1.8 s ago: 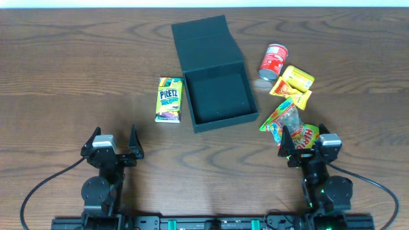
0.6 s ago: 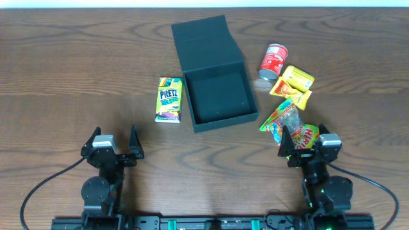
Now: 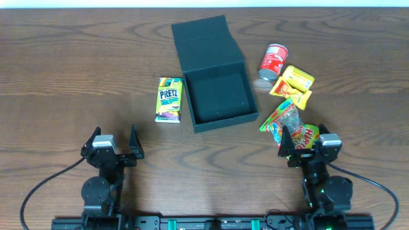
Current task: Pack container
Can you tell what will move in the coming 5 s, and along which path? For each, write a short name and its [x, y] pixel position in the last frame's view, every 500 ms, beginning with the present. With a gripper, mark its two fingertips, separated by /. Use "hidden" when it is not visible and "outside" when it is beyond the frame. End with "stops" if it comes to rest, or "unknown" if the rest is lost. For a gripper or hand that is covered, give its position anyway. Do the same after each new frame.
robot's right gripper: [285, 127]/[318, 125] [293, 121]/[329, 118] [278, 107]/[313, 92] [255, 152]/[276, 136] [263, 121]/[295, 119] [273, 89]/[311, 101] [293, 120]/[336, 113] [281, 140]/[311, 119] [256, 128]/[288, 121] [276, 103]/[293, 133] [305, 131]/[294, 158]

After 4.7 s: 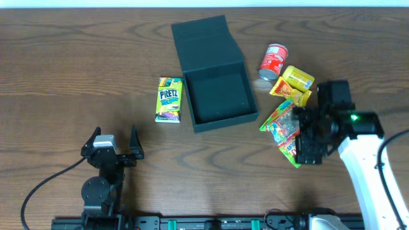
green Haribo candy bag: [291, 132] [291, 132] [291, 132] [291, 132] [291, 133] [291, 133] [289, 133] [289, 133] [283, 125] [274, 111] [235, 103]
robot's right gripper: [291, 116]/[295, 150] [309, 135]/[296, 160] [305, 127]/[292, 148] [300, 118]/[288, 139] [295, 120]/[284, 142] [295, 129]/[289, 141] [293, 132]/[291, 136] [294, 135]/[294, 136] [289, 136]/[290, 137] [278, 111]/[279, 112] [239, 93]/[243, 92]

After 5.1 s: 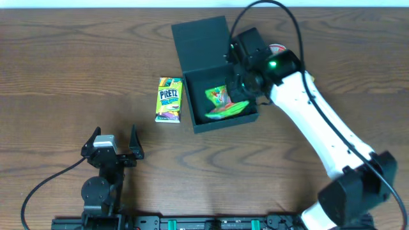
green Haribo candy bag: [228, 101] [229, 100] [229, 100] [229, 100] [226, 98] [221, 95] [210, 94] [203, 96] [200, 98] stops
dark green box with open lid: [215, 75] [215, 75] [215, 75] [215, 75] [215, 75] [215, 75] [212, 74] [208, 75] stops
robot's right gripper: [235, 91]/[239, 90] [234, 96]/[244, 91] [229, 103]/[248, 89] [231, 96]/[236, 92] [233, 94]/[233, 94] [226, 92]/[226, 92] [213, 88]/[213, 88] [205, 92]/[205, 92] [203, 105]/[203, 105] [198, 107]/[203, 105] [193, 98]/[213, 89]

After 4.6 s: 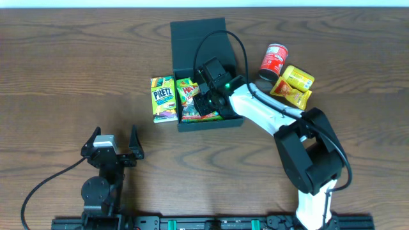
robot's right gripper: [196, 108]/[204, 104] [195, 91]/[217, 82] [239, 89]/[271, 75] [289, 59]/[323, 68] [281, 49]/[306, 67] [275, 46]/[298, 63] [270, 45]/[291, 63] [263, 46]/[282, 63] [263, 51]/[280, 66] [265, 54]/[277, 66] [264, 56]/[277, 67]

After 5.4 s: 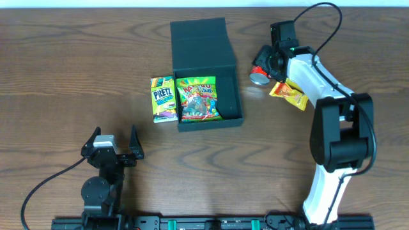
small red can: [264, 66] [251, 74] [237, 81] [227, 93] [224, 101] [224, 102] stops
robot's right gripper: [259, 60]/[273, 69] [252, 59]/[269, 66] [234, 75]/[254, 79] [215, 89]/[235, 90] [215, 99]/[233, 99] [214, 101]/[235, 101] [220, 97]/[238, 97] [227, 99]/[227, 99] [227, 101]/[227, 101] [226, 99]/[226, 99] [262, 84]/[262, 84]

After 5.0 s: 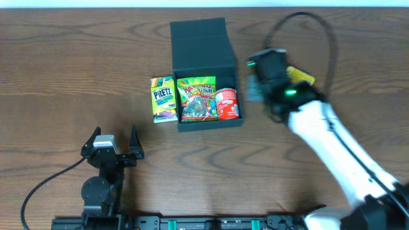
small yellow bottle: [298, 78] [298, 78] [298, 78] [298, 78] [298, 78] [298, 78] [297, 78] [297, 77] [295, 75] [287, 68] [277, 65]
robot's right gripper: [262, 84]/[262, 84] [288, 90]/[320, 87] [297, 95]/[317, 72] [303, 86]/[322, 63] [298, 85]/[314, 63] [294, 87]/[309, 66] [291, 86]/[304, 69] [293, 83]/[302, 71] [292, 82]/[300, 70] [284, 74]/[293, 62] [271, 71]/[279, 57]

